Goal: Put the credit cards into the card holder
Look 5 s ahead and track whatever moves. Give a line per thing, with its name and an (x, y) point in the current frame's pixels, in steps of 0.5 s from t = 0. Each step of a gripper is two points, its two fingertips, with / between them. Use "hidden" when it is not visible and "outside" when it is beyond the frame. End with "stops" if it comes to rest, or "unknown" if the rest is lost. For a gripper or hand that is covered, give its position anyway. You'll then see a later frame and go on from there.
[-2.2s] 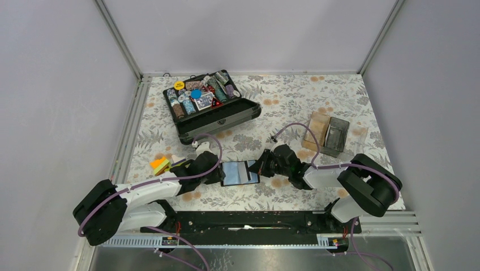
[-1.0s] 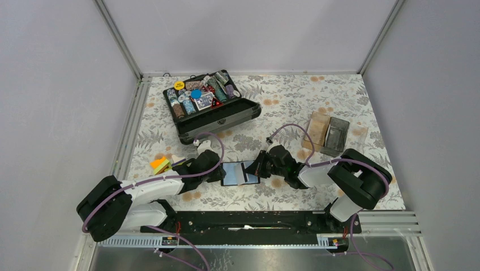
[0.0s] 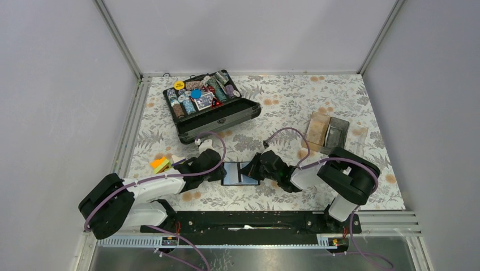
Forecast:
robot's left gripper: (221, 173)/(225, 172) (219, 174)/(225, 173) (219, 176)/(226, 175) (222, 177)/(227, 176) (217, 177)/(229, 174) (211, 164)/(231, 163) (193, 122)/(214, 121) (176, 121)/(198, 118) stops
robot's right gripper: (241, 171)/(241, 171) (240, 169)/(246, 171) (239, 173)/(244, 173) (234, 174)/(238, 175) (234, 172)/(243, 172) (263, 147)/(283, 148) (293, 131)/(312, 136) (298, 126)/(314, 131) (298, 125)/(313, 130) (297, 122)/(311, 127) (298, 121)/(311, 125)

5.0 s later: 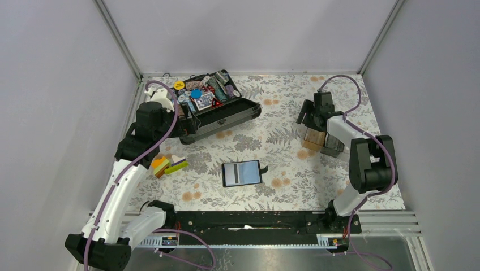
white credit card with black stripe: hidden hidden hidden hidden (307, 129) (313, 124) (309, 119) (261, 143) (251, 148) (245, 153) (235, 171)
robot's left gripper: (177, 124)/(198, 121) (178, 124)/(199, 121) (179, 125)/(201, 122) (180, 125)/(201, 123) (181, 126)/(202, 123) (181, 126)/(202, 123) (195, 131)/(216, 132) (237, 153)/(249, 156) (248, 150)/(250, 151) (245, 153)/(245, 153) (236, 173)/(236, 173)
robot's right gripper: (298, 121)/(311, 126) (301, 121)/(309, 124) (304, 123)/(307, 123) (305, 122)/(306, 123) (308, 124)/(308, 124) (314, 123)/(314, 123) (311, 114)/(311, 114) (261, 143)/(261, 143) (256, 142)/(256, 142) (255, 146)/(259, 143) (263, 166)/(275, 166)

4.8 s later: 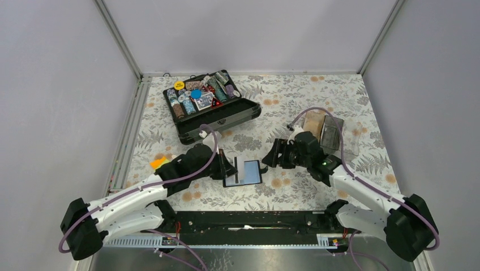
robot's right gripper: (262, 161)/(274, 161) (265, 172)/(273, 172) (269, 170)/(271, 170) stops

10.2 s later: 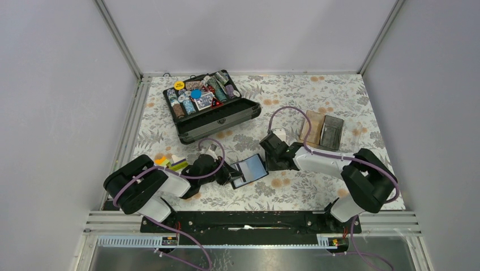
robot's left gripper: (242, 174)/(243, 174) (243, 174)/(243, 174) (243, 174)/(243, 174) (243, 174)/(244, 174) (237, 175)/(244, 171) (237, 176)/(245, 172) (242, 175)/(249, 171) (243, 174)/(251, 170) (246, 169)/(253, 167) (238, 168)/(250, 165) (220, 180)/(235, 175)
robot's right gripper: (269, 166)/(275, 166) (263, 167)/(270, 166) (266, 171)/(267, 171) (267, 171)/(267, 171) (264, 170)/(264, 170) (264, 170)/(264, 170) (264, 170)/(264, 170) (264, 170)/(264, 170) (263, 169)/(263, 169) (263, 171)/(269, 170) (259, 168)/(263, 167)

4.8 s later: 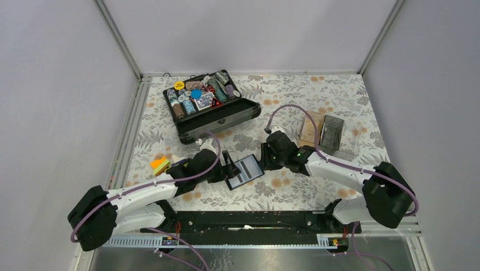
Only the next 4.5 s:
robot's left gripper: (225, 175)/(240, 171) (219, 180)/(232, 175) (222, 176)/(231, 173) (222, 175)/(231, 172) (223, 175)/(230, 172) (223, 175)/(230, 172) (223, 175)/(230, 172) (213, 177)/(224, 173) (203, 175)/(216, 168) (184, 150)/(203, 143)
robot's right gripper: (260, 165)/(265, 165) (257, 172)/(261, 171) (257, 171)/(259, 170) (256, 169)/(259, 168) (254, 169)/(257, 169) (252, 168)/(254, 168) (246, 168)/(247, 168) (235, 175)/(238, 174) (226, 179)/(233, 176) (250, 155)/(267, 151)

